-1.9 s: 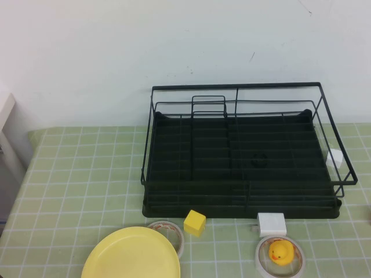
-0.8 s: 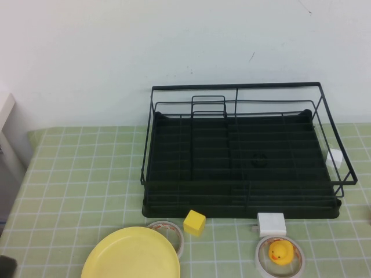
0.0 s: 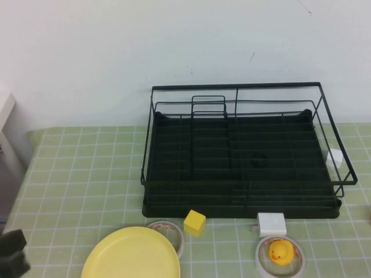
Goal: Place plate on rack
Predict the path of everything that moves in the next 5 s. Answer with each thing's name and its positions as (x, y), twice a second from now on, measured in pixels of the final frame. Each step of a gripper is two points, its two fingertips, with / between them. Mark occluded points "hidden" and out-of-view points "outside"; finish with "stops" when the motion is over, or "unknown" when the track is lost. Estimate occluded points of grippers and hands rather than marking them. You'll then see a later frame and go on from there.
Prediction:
yellow plate: (130, 272) (130, 272) (130, 272) (131, 271) (144, 267) (168, 256) (178, 230) (185, 186) (189, 151) (205, 148) (232, 163)
robot's left gripper: (16, 235)/(16, 235) (58, 227)/(81, 226) (80, 245)/(105, 243) (88, 261)/(106, 261) (107, 267)/(113, 266) (128, 265)/(128, 265) (134, 231)/(134, 231) (131, 165)/(131, 165) (131, 135)/(132, 135) (154, 133)/(155, 133) (197, 140)/(198, 140)

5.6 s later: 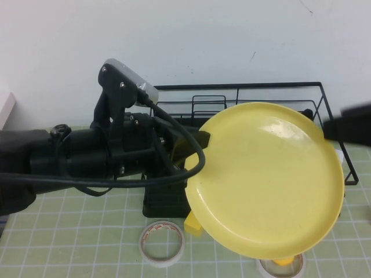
yellow plate: (264, 181) (263, 183) (262, 178) (259, 145) (247, 108) (225, 77) (208, 73) (207, 84) (206, 94) (213, 115) (216, 124)
robot's left gripper: (208, 135)/(208, 136) (207, 135)/(208, 135) (208, 136)/(208, 136) (182, 121)/(191, 125) (116, 110)/(131, 112) (85, 219)/(85, 219) (120, 250)/(120, 250) (123, 252)/(123, 252) (126, 255)/(126, 255) stops
robot's right gripper: (327, 127)/(342, 119) (316, 128)/(325, 117) (275, 176)/(278, 170) (274, 140)/(277, 132) (260, 90)/(262, 83) (236, 59)/(237, 52) (217, 61)/(220, 55) (216, 81)/(218, 76) (216, 92)/(219, 87) (223, 104)/(225, 98) (216, 92)/(225, 79)

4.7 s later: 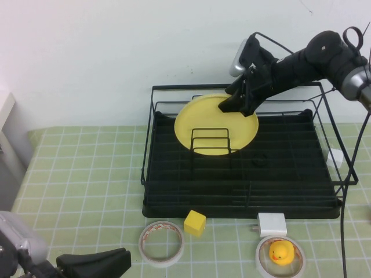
robot's left gripper: (126, 255)/(126, 255) (126, 251)/(126, 251) (47, 193)/(47, 193) outside stops
robot's right gripper: (220, 107)/(226, 94) (221, 70)/(228, 60) outside outside outside outside outside outside outside outside outside

